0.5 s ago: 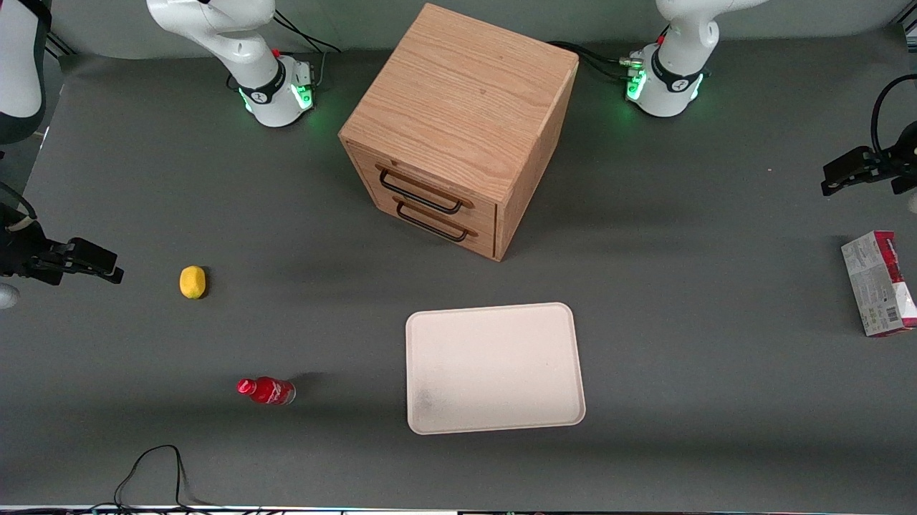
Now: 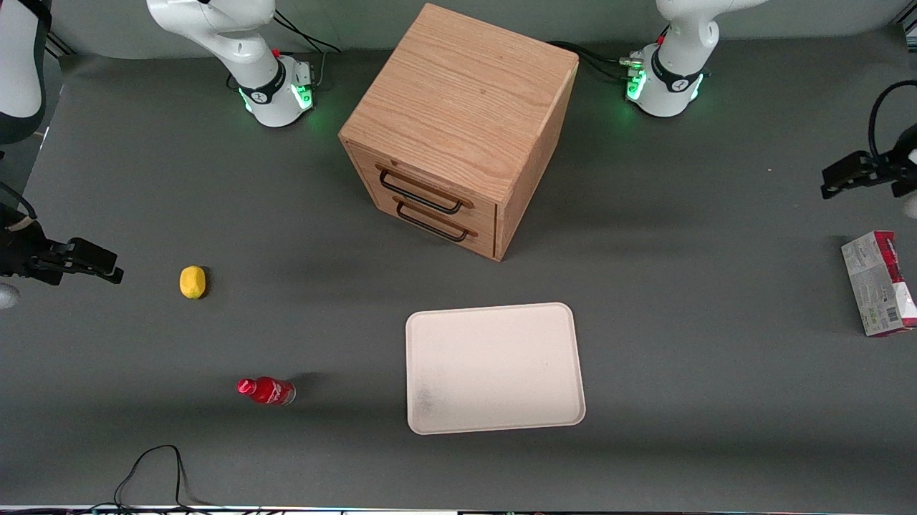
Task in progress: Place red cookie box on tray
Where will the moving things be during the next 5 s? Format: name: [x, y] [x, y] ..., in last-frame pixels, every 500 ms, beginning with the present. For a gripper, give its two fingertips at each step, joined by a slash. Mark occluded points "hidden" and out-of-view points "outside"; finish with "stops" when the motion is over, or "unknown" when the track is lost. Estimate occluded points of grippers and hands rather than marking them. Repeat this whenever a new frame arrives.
red cookie box: [880, 285] [880, 285] [880, 285] [881, 285] [883, 286] [887, 284] [881, 273] [773, 276] [621, 309] [571, 335] [568, 341]
right gripper: [822, 193]/[824, 173] [849, 229]/[861, 217] [875, 265]/[899, 261] [882, 275]/[906, 273] [884, 278]/[905, 275] [889, 280]/[906, 277] [884, 273]/[895, 267] [768, 271]/[785, 262] [605, 300]/[628, 297] [551, 328]/[577, 326] [548, 337]/[579, 334]

